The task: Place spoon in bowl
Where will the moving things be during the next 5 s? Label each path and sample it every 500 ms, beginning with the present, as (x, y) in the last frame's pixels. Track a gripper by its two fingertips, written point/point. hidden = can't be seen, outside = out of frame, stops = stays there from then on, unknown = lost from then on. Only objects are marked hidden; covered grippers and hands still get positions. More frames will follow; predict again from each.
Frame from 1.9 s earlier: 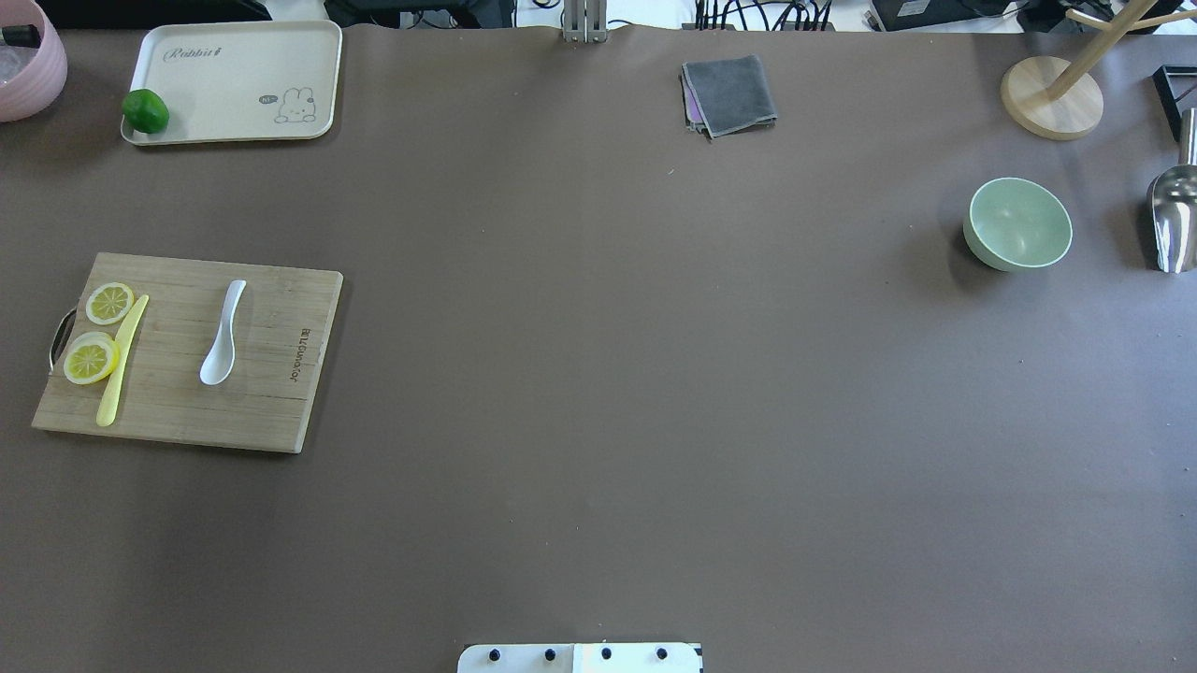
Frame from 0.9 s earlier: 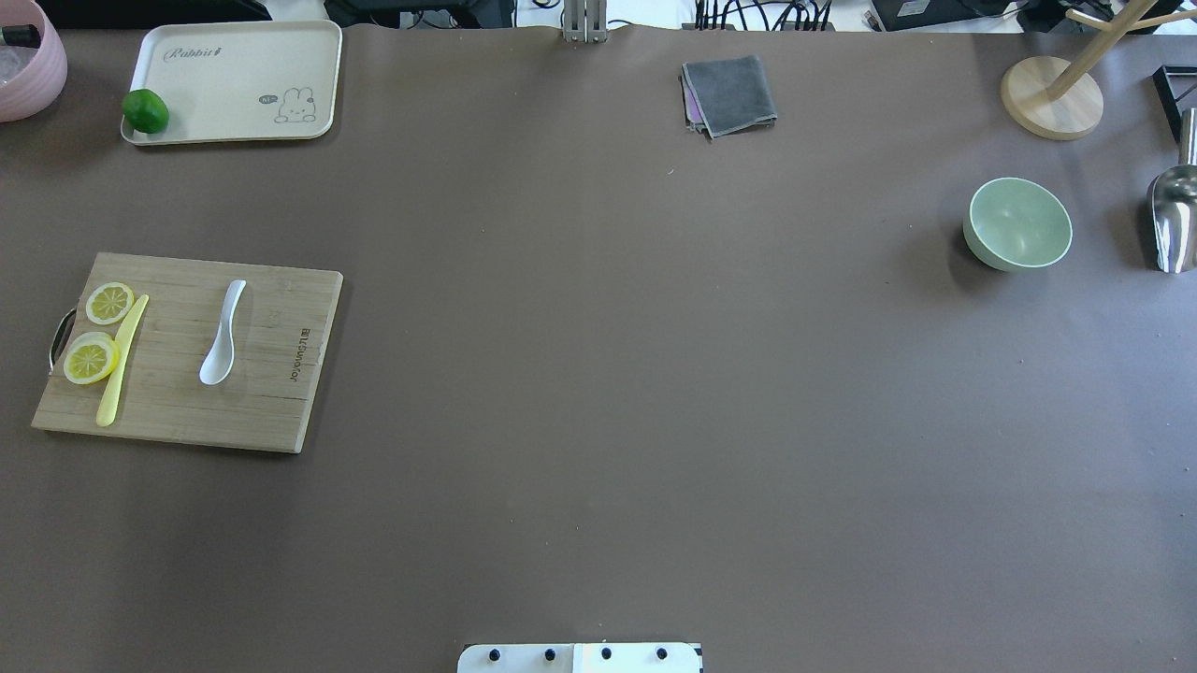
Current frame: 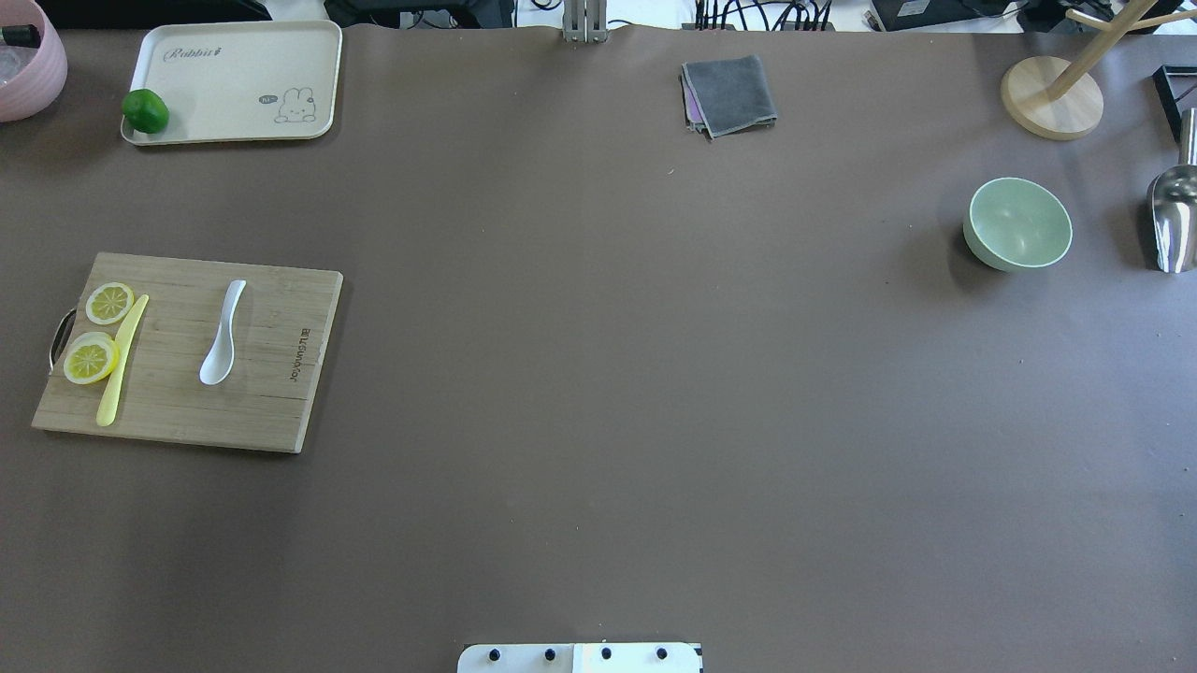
light green bowl: (1019, 224) (1019, 224) (1019, 224) (1019, 224) (1019, 224) (1019, 224) (1009, 222) (926, 250) (785, 304) (645, 359) (604, 379)
robot's left gripper: outside outside outside outside outside outside outside outside outside (46, 297)/(113, 295) (158, 318)/(217, 316)
robot's right gripper: outside outside outside (1177, 253)/outside (1072, 238)/(1131, 250) (1037, 240)/(1092, 250) (1035, 248)/(1067, 254) (1007, 233)/(1009, 234) (831, 283)/(833, 285) (679, 382)/(682, 384) (642, 405)/(646, 407)

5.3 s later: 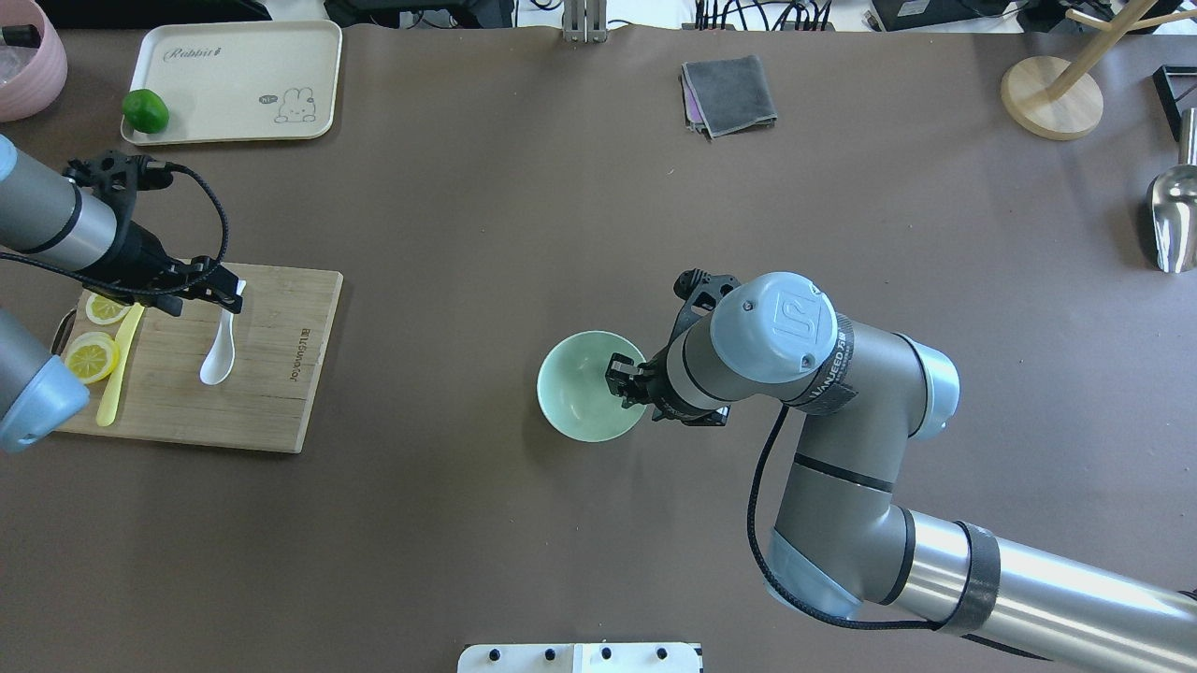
white ceramic spoon: (223, 338) (223, 338) (240, 334) (264, 329) (446, 338) (561, 366) (597, 368) stops
robot's left gripper: (187, 306)/(242, 304) (212, 304)/(260, 303) (226, 311)/(246, 311) (266, 299)/(277, 298) (441, 299)/(453, 297) (560, 332)/(575, 330) (468, 312)/(539, 307) (178, 260)/(255, 280) outside outside outside
robot's right gripper: (626, 400)/(652, 411) (632, 353)/(700, 385) (655, 333)/(722, 367) (692, 303)/(759, 337) (832, 267)/(900, 292) (973, 270)/(1043, 285) (1022, 266)/(1093, 279) (1155, 266)/outside outside outside outside

